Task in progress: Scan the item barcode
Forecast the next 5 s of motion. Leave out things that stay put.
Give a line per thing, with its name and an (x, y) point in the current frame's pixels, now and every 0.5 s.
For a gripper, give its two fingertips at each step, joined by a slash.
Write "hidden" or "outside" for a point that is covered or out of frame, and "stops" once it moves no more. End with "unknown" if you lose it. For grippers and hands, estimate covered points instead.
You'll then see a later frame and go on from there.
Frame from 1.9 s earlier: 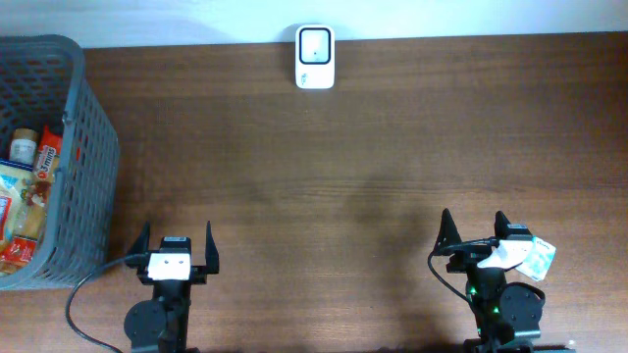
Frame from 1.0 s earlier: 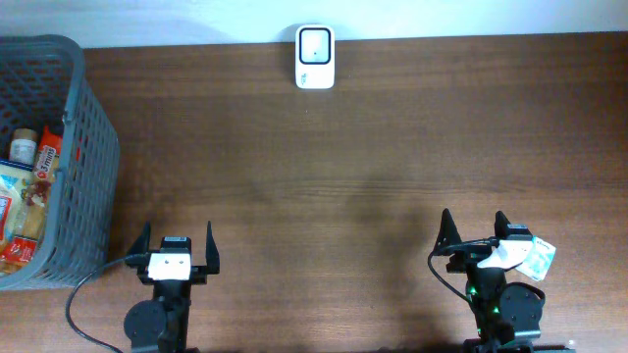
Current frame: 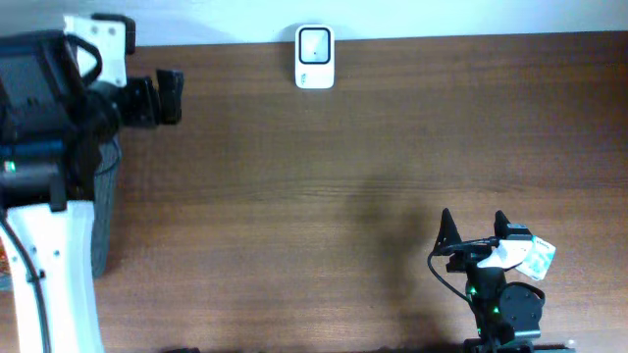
orange spaghetti packet: (32, 201) (32, 201) (32, 201) (58, 180) (121, 129) (185, 77) (253, 126) (323, 199) stops
yellow snack bag: hidden hidden (8, 206) (10, 207) (14, 210) (18, 212) stops
robot's left gripper: (117, 74)/(180, 78) outside/(9, 100) outside/(27, 160) (39, 197)/(66, 190) (54, 184)/(60, 182) (107, 28)/(114, 28) (320, 179)/(325, 180) (116, 47)/(182, 50) (17, 138)/(85, 120) (18, 152)/(82, 133) outside/(20, 150)

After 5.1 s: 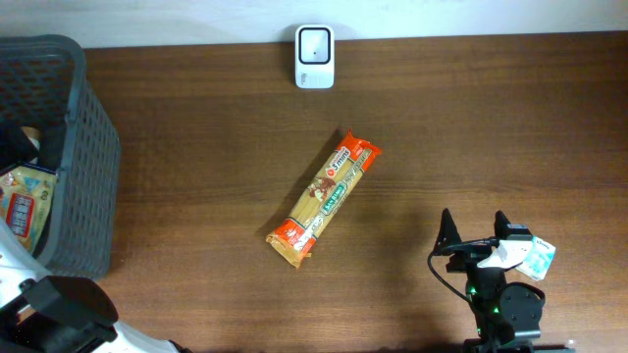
yellow snack bag: (19, 213) (19, 213) (20, 213) (23, 213) (41, 209) (120, 191) (198, 173) (263, 160) (268, 166) (263, 170) (261, 167)
robot's left gripper: outside/(25, 153) outside/(28, 156) outside/(3, 168) outside/(34, 180) (33, 211)/(35, 210) outside (215, 130)/(215, 130) (267, 151)/(267, 151) (271, 152)/(274, 152) (266, 151)/(280, 153) (212, 84)/(260, 91)

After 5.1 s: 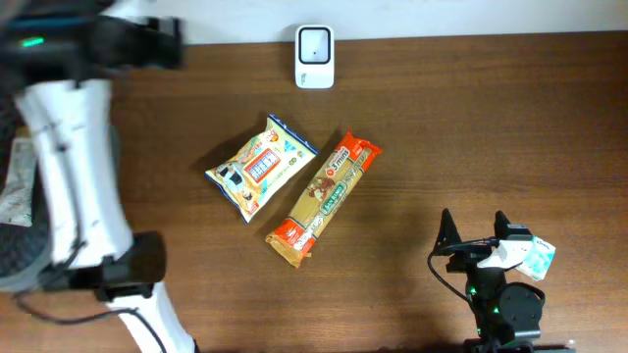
yellow snack bag: (261, 167) (261, 167) (261, 167) (261, 167) (261, 167) (261, 167) (261, 167) (258, 163) (251, 154) stops
white tube with gold cap: (20, 177) (20, 177) (20, 177) (20, 177) (20, 177) (28, 163) (86, 130) (194, 136) (289, 192) stops
robot's left gripper: (143, 45)/(200, 48) (6, 164)/(55, 145) outside/(46, 172) (59, 179)/(59, 179) outside/(44, 157) (48, 167)/(48, 167) outside (268, 161)/(268, 161) (272, 164)/(312, 178) outside/(68, 93) (20, 128)/(82, 113)

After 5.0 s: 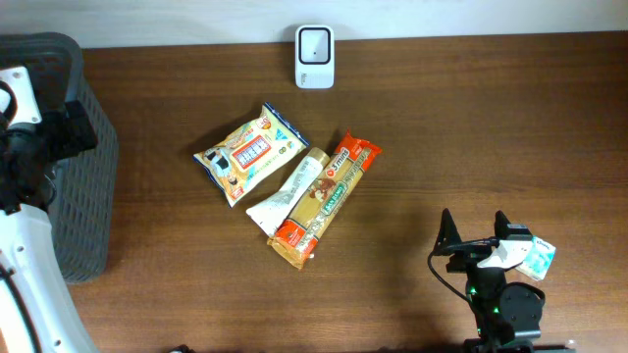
orange spaghetti packet: (324, 200) (324, 200) (324, 200) (324, 200) (322, 200) (326, 199) (390, 199) (362, 209) (355, 211) (350, 192) (356, 126)
robot's right gripper: (447, 210)/(495, 212) (447, 210)/(495, 212) (422, 221)/(466, 214) (392, 195)/(428, 190) (333, 184)/(368, 194) (327, 190)/(329, 191) (396, 190)/(397, 189) (328, 181)/(360, 175) (353, 197)/(371, 199) (353, 187)/(353, 187) (383, 121)/(383, 121)

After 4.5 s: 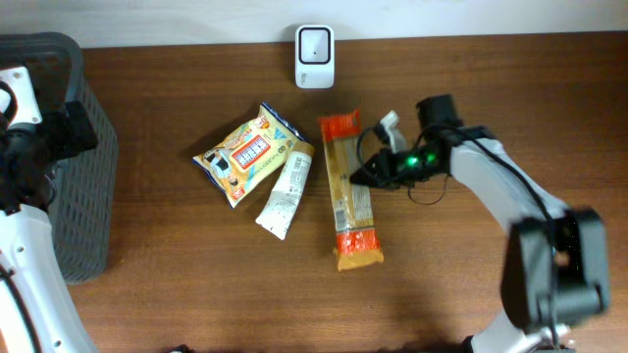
orange spaghetti packet: (349, 190) (356, 122) (342, 54) (313, 35) (291, 36) (370, 93) (448, 150) (479, 173) stops
white tube with gold cap: (286, 190) (286, 190) (286, 190) (286, 190) (286, 190) (286, 190) (286, 190) (286, 190) (285, 190) (317, 187) (323, 152)
robot's right gripper: (354, 179)/(354, 179) (384, 120)/(384, 120) (353, 61)/(353, 61) (303, 13)/(303, 12) (290, 38)/(290, 38) (306, 54)/(306, 54) (477, 131)/(477, 131) (380, 138)/(410, 149) (282, 198)/(294, 201) (317, 195)/(317, 195) (326, 163)/(326, 163)

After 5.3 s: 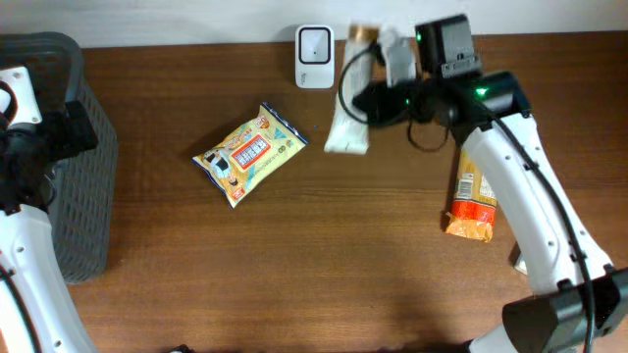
yellow snack bag: (250, 154) (250, 154) (250, 154) (250, 154) (250, 154) (250, 154) (250, 154) (254, 172) (243, 288) (252, 276) (296, 216)
white tube with gold cap: (354, 90) (348, 25) (341, 44) (405, 120) (456, 182) stops
robot's right gripper: (355, 102)/(356, 102) (355, 32)/(355, 32) (349, 45)/(349, 45) (395, 55)/(396, 54) (466, 188)/(466, 188) (372, 133)/(410, 134) (217, 186)/(241, 150) (252, 176)/(252, 176) (263, 212)/(288, 197) (261, 257)/(278, 246) (293, 213)/(293, 213)

